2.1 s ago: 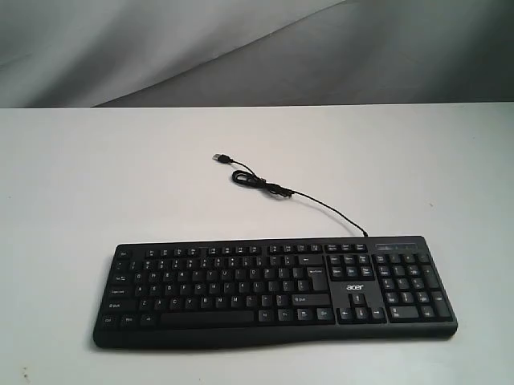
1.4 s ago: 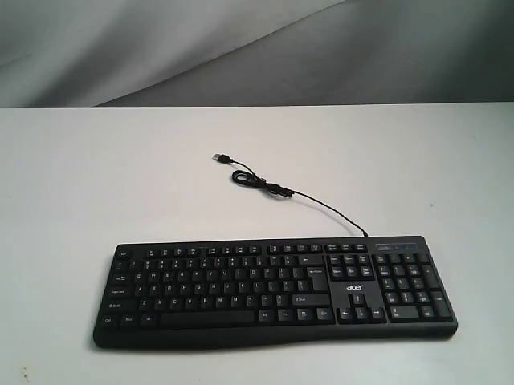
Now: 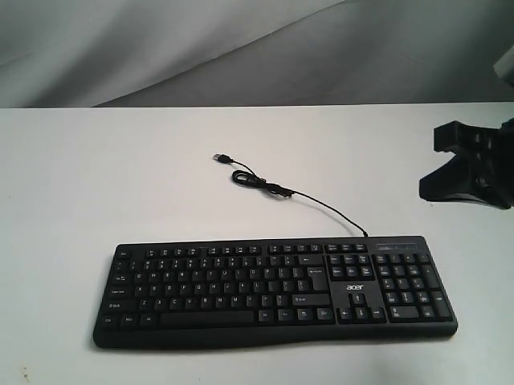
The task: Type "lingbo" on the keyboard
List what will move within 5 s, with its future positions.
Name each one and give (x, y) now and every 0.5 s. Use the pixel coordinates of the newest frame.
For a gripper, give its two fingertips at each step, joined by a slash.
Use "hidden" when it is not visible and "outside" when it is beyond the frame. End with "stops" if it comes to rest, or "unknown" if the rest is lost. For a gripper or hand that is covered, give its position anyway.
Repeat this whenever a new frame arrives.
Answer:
robot's right gripper: (424, 188)/(424, 188) (306, 212)/(306, 212) (239, 255)/(239, 255) (245, 272)/(245, 272) (246, 274)/(246, 274) (248, 280)/(248, 280) (249, 285)/(249, 285) (254, 285)/(254, 285) (254, 285)/(254, 285) (251, 272)/(251, 272) (232, 254)/(232, 254)

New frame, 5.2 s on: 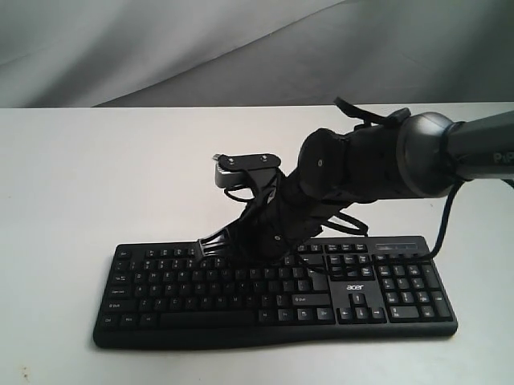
robot's right gripper: (233, 264)/(233, 264) (234, 267)/(234, 267) (235, 270)/(235, 270) (235, 270)/(235, 270) (235, 270)/(235, 270) (213, 266)/(213, 266) (206, 288)/(206, 288) (209, 295)/(209, 295) (211, 300)/(211, 300) (208, 291)/(208, 291) (191, 275)/(191, 275)

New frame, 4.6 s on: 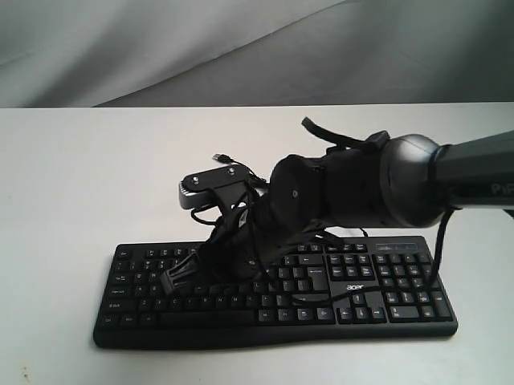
robot's right gripper: (205, 280)/(205, 280) (192, 280)/(192, 280) (189, 281)/(189, 281) (190, 283)/(190, 283) (188, 279)/(188, 279) (202, 297)/(202, 297) (194, 288)/(194, 288) (194, 286)/(194, 286) (196, 294)/(196, 294) (197, 299)/(197, 299) (197, 268)/(197, 268)

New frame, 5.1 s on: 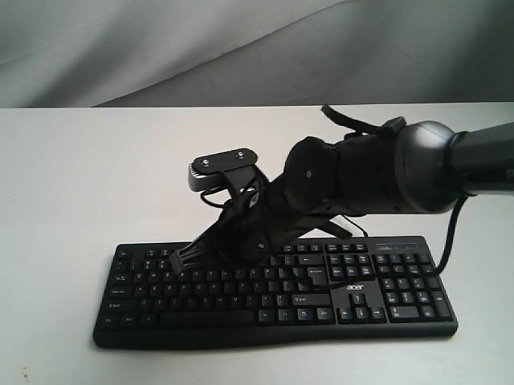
robot's right gripper: (208, 262)/(208, 262) (236, 266)/(236, 266) (242, 263)/(242, 263) (245, 262)/(245, 262) (249, 262)/(249, 262) (251, 269)/(251, 269) (248, 224)/(248, 224) (346, 82)/(346, 82) (478, 40)/(478, 40) outside outside

